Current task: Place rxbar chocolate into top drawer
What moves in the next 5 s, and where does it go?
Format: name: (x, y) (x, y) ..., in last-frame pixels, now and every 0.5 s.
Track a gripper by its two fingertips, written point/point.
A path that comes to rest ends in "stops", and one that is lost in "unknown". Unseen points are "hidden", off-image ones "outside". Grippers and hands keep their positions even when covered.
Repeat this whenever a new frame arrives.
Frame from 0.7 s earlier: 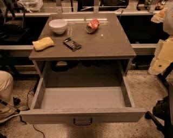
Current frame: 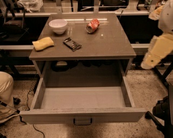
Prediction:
robot gripper: (145, 67)/(150, 17) (126, 55)/(135, 17) (107, 44)/(119, 17) (90, 37)/(106, 18) (80, 38)/(97, 23) (71, 40)/(89, 27) (65, 43)/(85, 30) (60, 45)/(80, 33) (60, 46)/(77, 37) (62, 47)/(73, 40) (64, 46)/(70, 42)

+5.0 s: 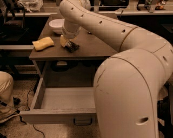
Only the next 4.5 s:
black chocolate rxbar: (70, 45) (75, 46) (83, 47) (92, 49) (97, 54) (102, 61) (104, 76) (99, 81) (95, 82) (94, 82)
robot gripper: (64, 46)/(70, 42) (68, 46)/(75, 42) (76, 47)/(83, 43) (85, 48)/(92, 44) (90, 53)/(96, 48) (93, 60)/(100, 55) (95, 76)/(102, 71) (91, 81)/(98, 76) (88, 81)/(94, 77) (86, 79)/(94, 75)

